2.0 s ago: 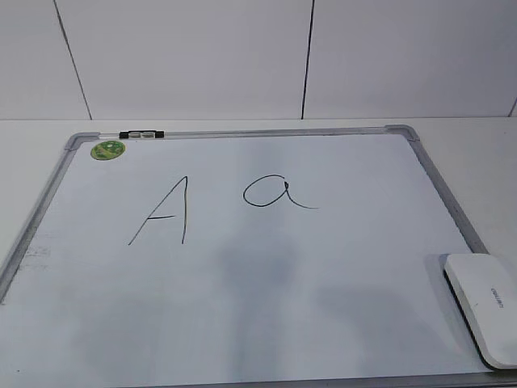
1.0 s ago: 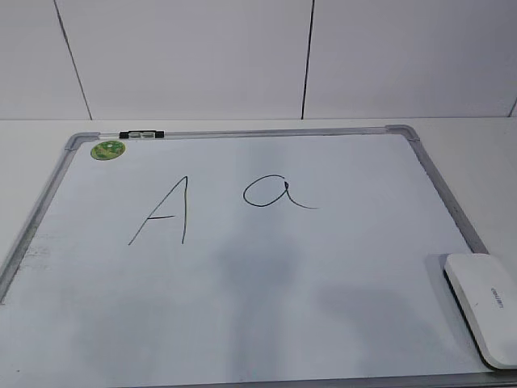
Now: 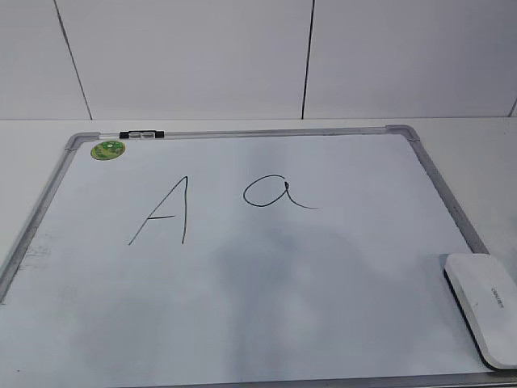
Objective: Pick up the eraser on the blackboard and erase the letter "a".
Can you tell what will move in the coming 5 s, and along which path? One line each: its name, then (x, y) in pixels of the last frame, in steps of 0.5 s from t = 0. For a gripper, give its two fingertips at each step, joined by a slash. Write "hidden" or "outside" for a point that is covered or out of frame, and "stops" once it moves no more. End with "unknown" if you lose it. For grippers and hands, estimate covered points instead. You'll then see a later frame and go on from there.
robot's right gripper: outside outside outside (514, 298)/outside (476, 273)/outside (487, 282)/outside (484, 289)/outside (484, 291)/outside (471, 299)/outside (466, 314)/outside (456, 309)/(515, 305)

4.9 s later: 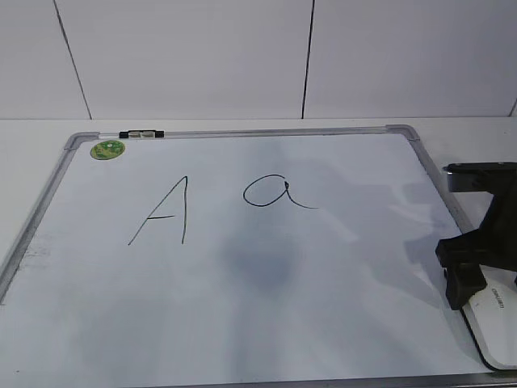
white board eraser: (487, 310) (487, 310) (487, 310) (487, 310) (490, 304) (485, 252) (479, 227) (475, 227) (473, 227) (470, 227) (469, 226)
robot's right gripper: (455, 309)/outside (462, 316)/outside (462, 320)/outside (467, 321)/outside (469, 317)/outside (474, 254)/outside (453, 230)/(502, 228) (452, 230)/(501, 228) (448, 230)/(496, 228) (443, 230)/(492, 230) (442, 229)/(490, 228)

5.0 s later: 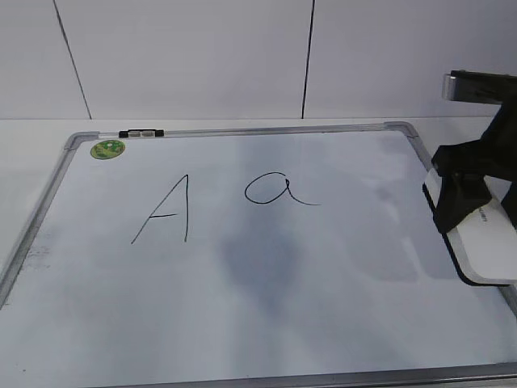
white board eraser: (469, 226) (469, 225) (469, 225) (469, 225) (469, 225) (469, 225) (469, 223) (469, 217) (408, 182) (350, 178) (323, 187)
robot's left gripper: outside (8, 172)/(52, 169) (48, 182)/(73, 181) (69, 200)/(86, 198) (75, 204)/(88, 203) (76, 207)/(88, 206) (80, 206)/(86, 206) stops
robot's right gripper: (442, 229)/(490, 228) (444, 228)/(492, 227) (444, 228)/(492, 226) (444, 228)/(492, 226) (444, 228)/(492, 226) (444, 228)/(492, 226) (444, 228)/(491, 226) (444, 228)/(491, 226) (386, 175)/(426, 170) (320, 176)/(354, 171) (307, 184)/(339, 179)

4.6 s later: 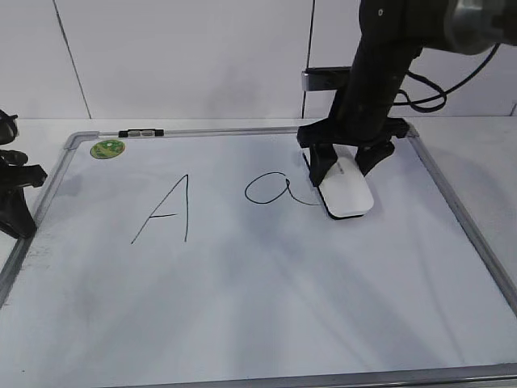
white board eraser: (338, 182) (317, 189) (296, 197) (281, 202) (291, 197) (304, 190) (305, 187) (281, 192) (279, 190) (289, 185) (298, 181)
robot's right gripper: (314, 182)/(347, 176) (307, 184)/(339, 179) (298, 193)/(329, 185) (241, 210)/(272, 196) (242, 209)/(274, 195) (294, 188)/(325, 178) (287, 181)/(318, 173) (270, 190)/(299, 178) (217, 215)/(247, 198) (240, 203)/(270, 188) (281, 185)/(310, 174)

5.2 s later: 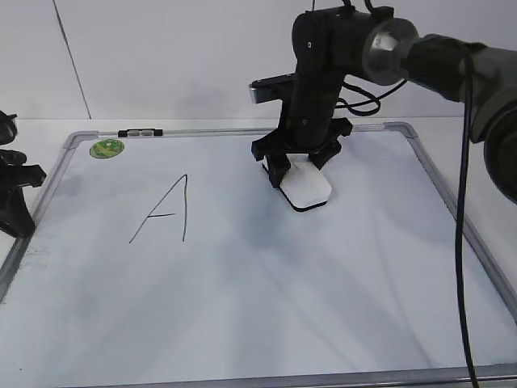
white board eraser: (297, 181) (257, 200) (271, 192) (329, 144) (384, 153) (436, 174) (447, 198) (438, 198) (435, 202) (432, 204) (431, 205)
robot's right gripper: (272, 185)/(302, 175) (212, 212)/(242, 195) (234, 199)/(263, 182) (307, 143)/(338, 131) (336, 124)/(370, 113) (413, 178)/(453, 171) (409, 194)/(447, 191) (410, 193)/(448, 190) (407, 197)/(445, 194) (404, 202)/(441, 198) (406, 198)/(449, 193)

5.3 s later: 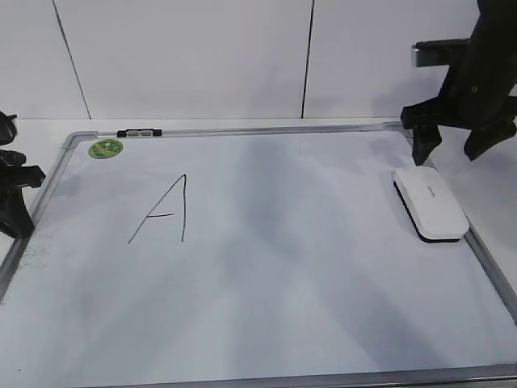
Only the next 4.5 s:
robot's left gripper: (81, 206)/(84, 206) (72, 151)/(97, 149) (34, 63)/(68, 62) outside/(15, 63) outside outside outside outside outside outside
robot's right gripper: (416, 163)/(461, 157) (427, 161)/(474, 154) (446, 114)/(498, 108) outside outside outside outside outside outside outside

